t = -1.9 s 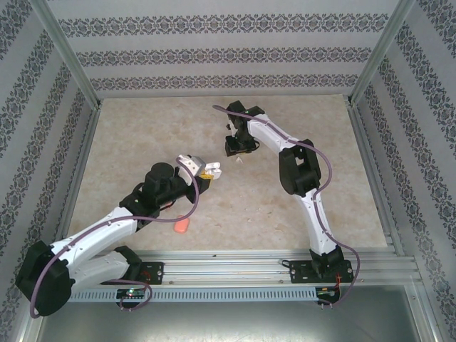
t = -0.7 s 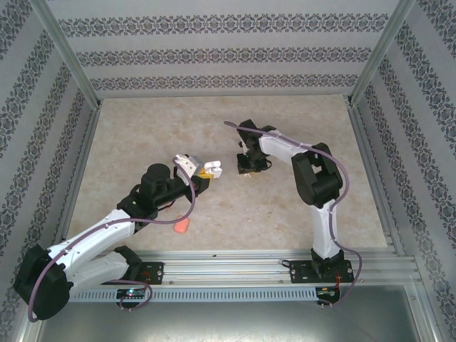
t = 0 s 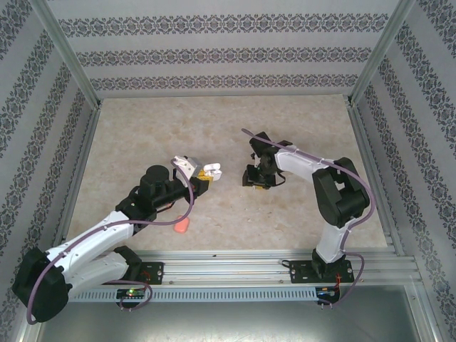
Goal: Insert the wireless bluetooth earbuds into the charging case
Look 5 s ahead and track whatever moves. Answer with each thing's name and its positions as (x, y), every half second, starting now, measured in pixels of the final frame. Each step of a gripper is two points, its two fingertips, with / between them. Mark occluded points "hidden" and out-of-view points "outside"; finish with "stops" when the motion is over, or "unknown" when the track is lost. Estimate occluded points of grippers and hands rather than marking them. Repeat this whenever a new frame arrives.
white charging case: (212, 172) (214, 177) (219, 183) (221, 186) (222, 187) (223, 184) (225, 179) (228, 174) (230, 167) (232, 164) (231, 162)
robot's left gripper: (208, 174)/(211, 177) (209, 180)/(212, 183) (216, 186)/(218, 189) (217, 188)/(219, 190) (217, 188)/(219, 191) (217, 188)/(219, 190) (217, 187)/(219, 189) (222, 179)/(224, 181) (226, 169)/(228, 172) (227, 165)/(229, 167) (227, 164)/(229, 166)
robot's right gripper: (247, 186)/(256, 187) (249, 180)/(259, 180) (247, 183)/(256, 182) (248, 183)/(256, 182) (248, 185)/(255, 183) (250, 185)/(256, 184) (248, 175)/(254, 175) (245, 157)/(252, 156) (242, 152)/(249, 151) (241, 152)/(247, 151) (238, 152)/(244, 151)

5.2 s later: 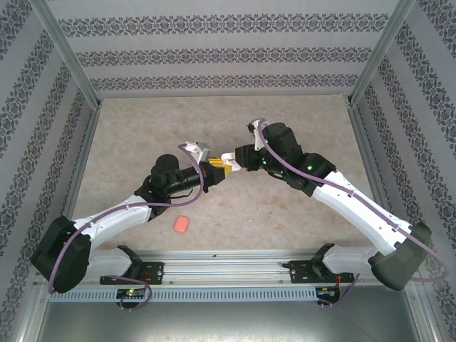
robot's left gripper: (227, 164)/(229, 166) (227, 164)/(229, 166) (227, 164)/(229, 166) (227, 164)/(229, 167) (228, 163)/(229, 165) (227, 162)/(229, 165) (229, 162)/(231, 165) (235, 165)/(236, 168) (235, 162)/(236, 165) (235, 159)/(236, 161) (229, 155)/(231, 157)
robot's right gripper: (237, 152)/(243, 150) (235, 156)/(241, 154) (234, 157)/(240, 156) (232, 161)/(240, 159) (232, 160)/(244, 157) (232, 159)/(244, 158) (244, 145)/(255, 146) (250, 147)/(254, 149) (244, 148)/(247, 150) (241, 148)/(243, 150) (257, 144)/(260, 147)

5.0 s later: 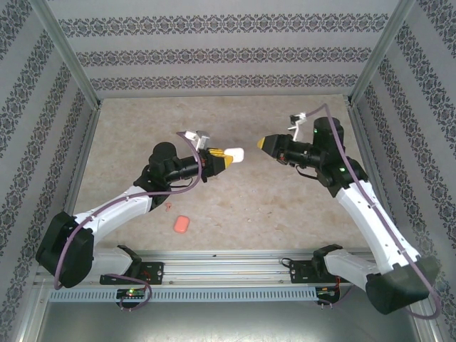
white charging case: (234, 155) (196, 154) (187, 158) stops
pink charging case: (182, 224) (182, 224) (182, 224) (182, 224) (182, 224) (182, 224) (182, 224) (182, 224) (182, 224) hidden (216, 196)
robot's left gripper: (229, 155)/(230, 157) (192, 154)/(194, 154) (182, 159)/(184, 158) (172, 164)/(182, 161) (154, 156)/(168, 154) (169, 201)/(184, 201) (172, 220)/(188, 221) (175, 223)/(190, 226) (178, 224)/(189, 227) (202, 206)/(210, 212) (217, 194)/(222, 203)
robot's right gripper: (258, 144)/(261, 147) (271, 155)/(275, 159) (257, 170)/(263, 174) (234, 185)/(241, 187) (232, 185)/(240, 188) (237, 195)/(246, 197) (238, 195)/(248, 197) (238, 196)/(247, 198) (238, 192)/(248, 195) (245, 186)/(253, 190) (224, 189)/(233, 192)

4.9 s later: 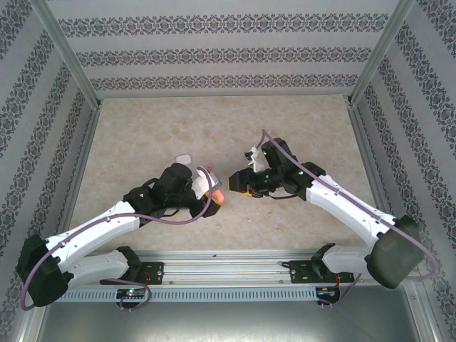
pink charging case: (216, 196) (219, 195) (220, 194) (222, 193) (224, 188) (228, 169) (232, 150) (232, 149) (231, 149) (230, 150) (227, 154)
robot's left gripper: (215, 195)/(220, 204) (218, 195)/(223, 204) (219, 193)/(224, 203) (220, 191)/(225, 200) (215, 180)/(226, 196) (213, 158)/(222, 161) (223, 154)/(228, 154) (227, 151)/(230, 150) (228, 149)/(230, 148) (226, 150)/(228, 151) (222, 155)/(224, 157)
robot's right gripper: (227, 188)/(236, 191) (221, 191)/(229, 193) (221, 194)/(224, 195) (220, 195)/(225, 196) (225, 188)/(227, 189) (236, 159)/(238, 160) (235, 151)/(236, 152) stops

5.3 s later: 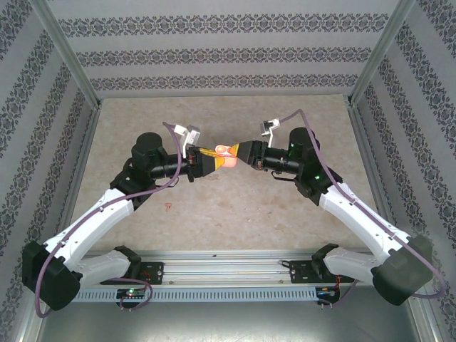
pink charging case: (226, 156) (222, 157) (221, 157) (221, 157) (221, 159) (223, 160) (223, 160) (221, 159) (218, 159) (194, 157) (164, 162)
robot's left gripper: (221, 157)/(222, 159) (217, 157)/(219, 161) (216, 153)/(218, 157) (214, 150)/(221, 162) (214, 153)/(218, 165) (219, 157)/(222, 168) (221, 160)/(223, 167) (222, 162)/(223, 166) (219, 162)/(220, 165) (195, 160)/(198, 164) (161, 168)/(165, 170)
robot's right gripper: (231, 150)/(234, 153) (224, 156)/(228, 160) (219, 152)/(221, 156) (219, 155)/(221, 157) (223, 158)/(225, 160) (223, 159)/(225, 161) (223, 159)/(225, 161) (223, 159)/(225, 161) (223, 157)/(227, 162) (235, 163)/(241, 167) (190, 206)/(197, 208)

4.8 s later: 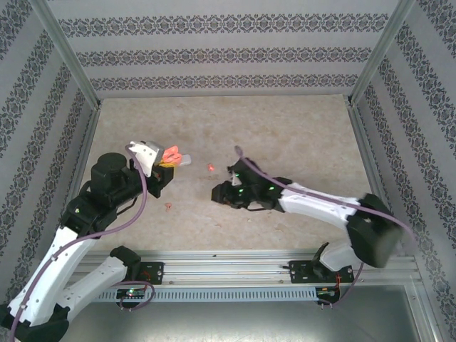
pink charging case: (171, 157) (155, 170) (153, 171) (152, 173) (151, 175) (154, 176) (155, 177) (156, 177) (156, 177) (187, 191) (195, 193)
pink earbud: (168, 206) hidden hidden hidden hidden hidden hidden hidden hidden (237, 194) (237, 194)
robot's left gripper: (170, 161)/(174, 164) (154, 174)/(158, 176) (151, 176)/(155, 179) (150, 178)/(154, 180) (149, 179)/(154, 182) (151, 182)/(156, 184) (154, 183)/(158, 185) (154, 183)/(158, 185) (154, 183)/(158, 186) (185, 194)/(188, 198) (194, 195)/(196, 199)
robot's right gripper: (212, 198)/(219, 200) (169, 208)/(176, 210) (167, 210)/(175, 211) (165, 209)/(171, 210) (169, 209)/(171, 209) (192, 205)/(193, 204) (242, 195)/(242, 194) (241, 198)/(243, 196) (228, 203)/(237, 198) (231, 192)/(241, 191) (234, 193)/(245, 193)

